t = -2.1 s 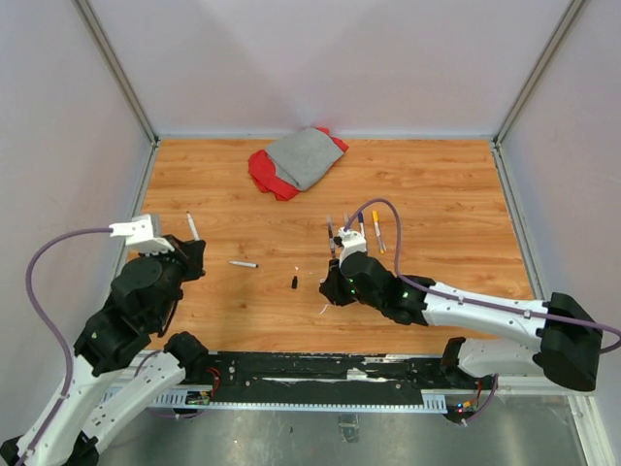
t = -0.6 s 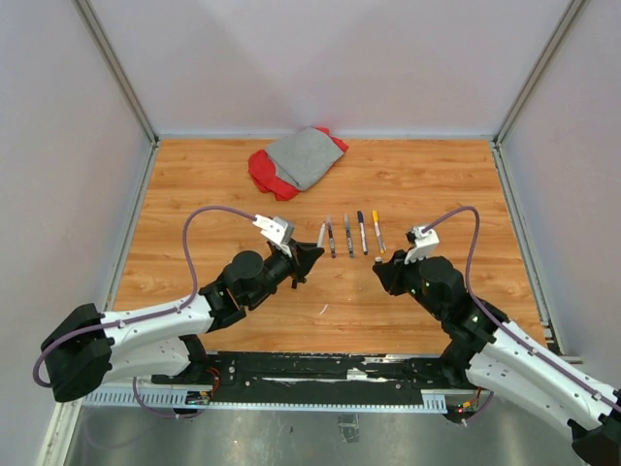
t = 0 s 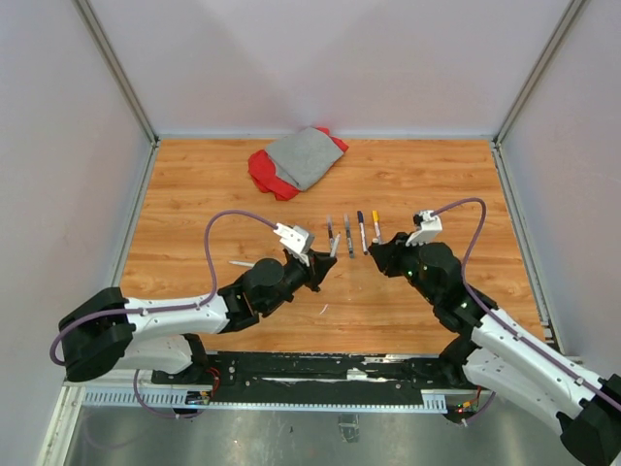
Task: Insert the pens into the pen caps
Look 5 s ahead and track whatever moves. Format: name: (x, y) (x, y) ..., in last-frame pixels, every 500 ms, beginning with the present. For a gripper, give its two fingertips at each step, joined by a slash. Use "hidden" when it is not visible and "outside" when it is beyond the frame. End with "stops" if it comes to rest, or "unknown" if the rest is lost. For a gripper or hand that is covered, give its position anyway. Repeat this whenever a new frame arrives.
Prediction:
white pen with brown tip: (334, 249) (339, 255) (344, 262) (346, 264) (347, 264) (347, 265) (347, 265) (347, 265) (347, 265) (347, 265) (342, 271)
dark pen cap with pale end: (375, 242) (370, 236) (367, 232) (366, 232) (364, 234) (364, 235) (363, 237) (362, 239) (359, 243) (357, 246) (351, 253)
robot's left gripper: (335, 257)/(335, 257) (340, 262)/(341, 262) (345, 269)/(345, 269) (346, 272)/(347, 272) (347, 272)/(348, 272) (348, 273)/(348, 273) (348, 272)/(348, 272) (347, 272)/(348, 272) (347, 272)/(348, 272) (346, 272)/(346, 273) (344, 275)/(344, 276)
robot's right gripper: (372, 246)/(375, 246) (364, 242)/(366, 241) (362, 235)/(364, 234) (361, 235)/(363, 234) (360, 238)/(362, 237) (359, 238)/(361, 238) (359, 240)/(361, 239) (358, 242)/(360, 242) (356, 245)/(358, 244) (354, 247)/(356, 246) (350, 253)/(353, 252)

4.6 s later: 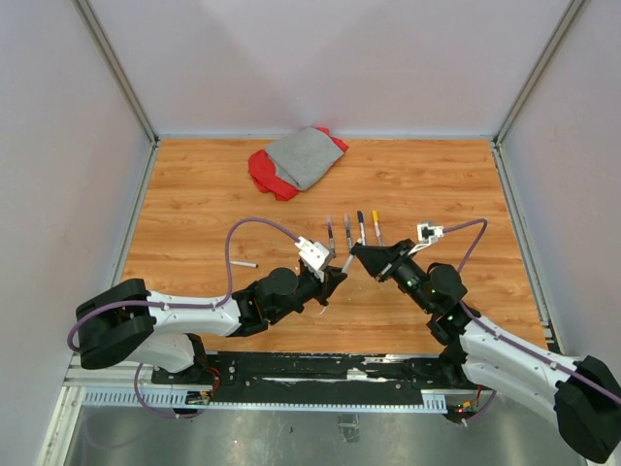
white pen with brown tip: (346, 265) (340, 273) (334, 281) (332, 279) (333, 269) (335, 258) (337, 247) hidden hidden hidden hidden
dark pen cap with pale end: (356, 247) (350, 255) (343, 263) (340, 261) (339, 252) (339, 243) (339, 231) hidden hidden hidden hidden
robot's left gripper: (346, 272)/(346, 273) (342, 277)/(343, 277) (336, 283)/(336, 283) (323, 294)/(323, 294) (326, 286)/(326, 286) (337, 267)/(338, 267) (339, 260)/(339, 260) (325, 240)/(325, 240) (309, 256)/(309, 256) (312, 250)/(314, 250) (311, 251)/(315, 251)
robot's right gripper: (353, 248)/(355, 247) (348, 256)/(350, 255) (340, 265)/(342, 264) (327, 280)/(329, 279) (327, 269)/(330, 268) (342, 264)/(353, 258) (366, 264)/(390, 256) (379, 272)/(412, 267) (382, 282)/(415, 280) (381, 286)/(414, 285) (380, 287)/(413, 286)

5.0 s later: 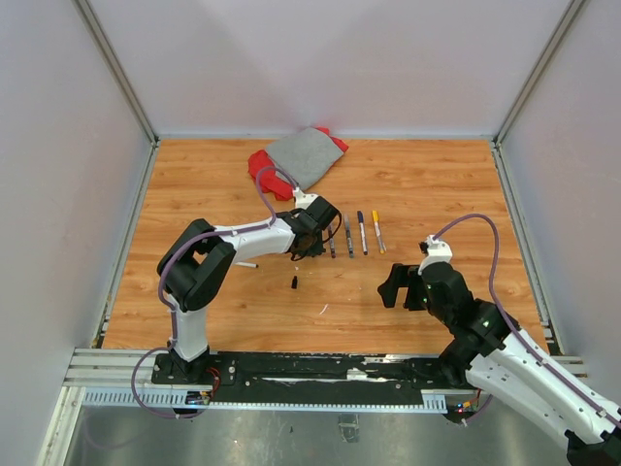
white pen with black end: (244, 264) (244, 264) (244, 264) (244, 264) hidden (244, 264) (244, 264) (244, 264) (244, 261) (253, 261) (260, 262)
robot's left gripper: (311, 251)/(314, 251) (316, 250)/(317, 250) (312, 254)/(315, 253) (305, 254)/(315, 251) (278, 244)/(291, 241) (233, 264)/(249, 251) (236, 269)/(250, 256) (239, 267)/(250, 257) (243, 262)/(245, 261) (249, 262)/(249, 262) (261, 266)/(264, 265)

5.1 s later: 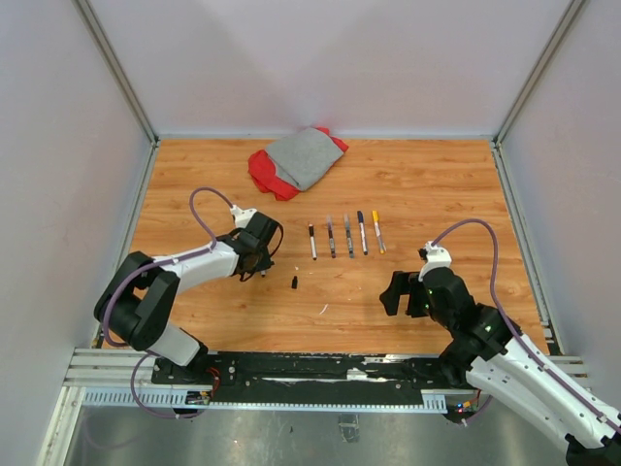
white pen with black end: (262, 262) (264, 262) (264, 263) hidden (269, 237) (290, 239) (309, 251) (315, 257) stops
robot's left gripper: (260, 267)/(265, 266) (261, 268)/(263, 267) (261, 268)/(262, 267) (254, 265)/(256, 264) (264, 243)/(266, 243) (290, 239)/(291, 239) (310, 253)/(311, 253) (315, 258)/(316, 259) stops
robot's right gripper: (382, 295)/(414, 293) (382, 296)/(414, 293) (380, 292)/(411, 289) (372, 287)/(401, 279) (362, 269)/(389, 262) (342, 244)/(368, 235) (335, 238)/(360, 229) (327, 242)/(347, 236) (315, 240)/(333, 239) (316, 241)/(330, 241) (311, 249)/(317, 249)

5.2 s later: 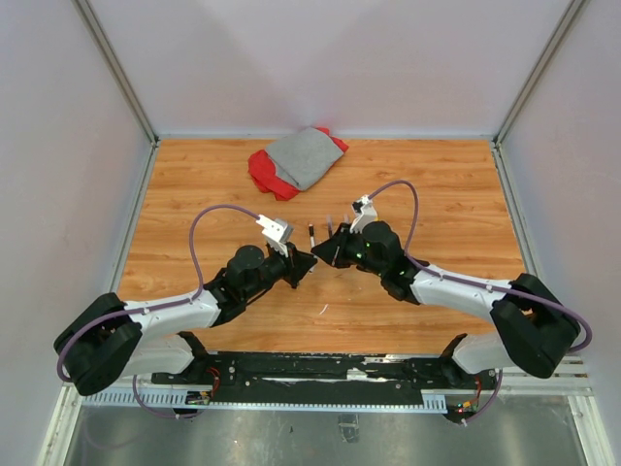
white pen with black end: (315, 257) (315, 256) (314, 255) (297, 242) (263, 231) (249, 229) stops
robot's left gripper: (316, 258)/(317, 259) (314, 256)/(320, 260) (319, 258)/(319, 259) (301, 245)/(302, 246) (263, 233)/(264, 233) (251, 232)/(252, 232) (253, 234)/(254, 233) (255, 235)/(255, 235) stops
robot's right gripper: (312, 250)/(314, 250) (312, 248)/(313, 248) (312, 246)/(314, 246) (319, 246)/(334, 242) (311, 271)/(331, 256) (304, 290)/(311, 260) (297, 299)/(299, 270) (291, 295)/(292, 269) (290, 291)/(291, 271) (291, 289)/(293, 276) (296, 280)/(299, 271)

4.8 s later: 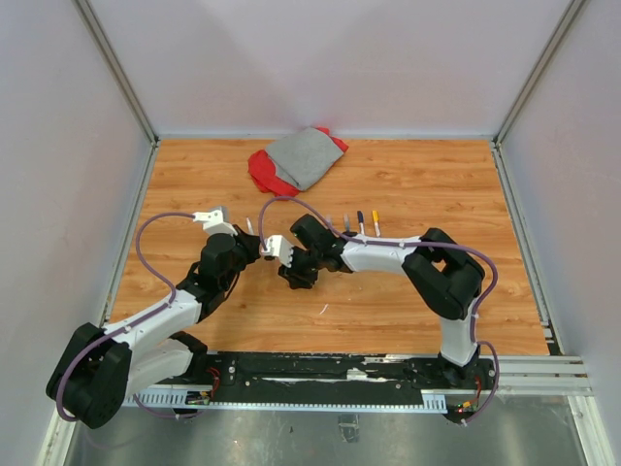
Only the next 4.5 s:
robot's left gripper: (257, 237)/(258, 237) (257, 237)/(258, 237) (258, 239)/(259, 239) (258, 239)/(259, 239) (258, 240)/(259, 239) (259, 240)/(259, 240) (259, 240)/(260, 240) (260, 241)/(260, 241) (260, 240)/(261, 240) (270, 237)/(271, 237)
robot's right gripper: (291, 286)/(293, 276) (312, 278)/(318, 270) (351, 277)/(362, 278) (354, 286)/(365, 289) (348, 283)/(366, 284) (348, 293)/(361, 282) (348, 296)/(356, 286) (351, 298)/(356, 291) (353, 295)/(354, 294) (355, 270)/(357, 269)

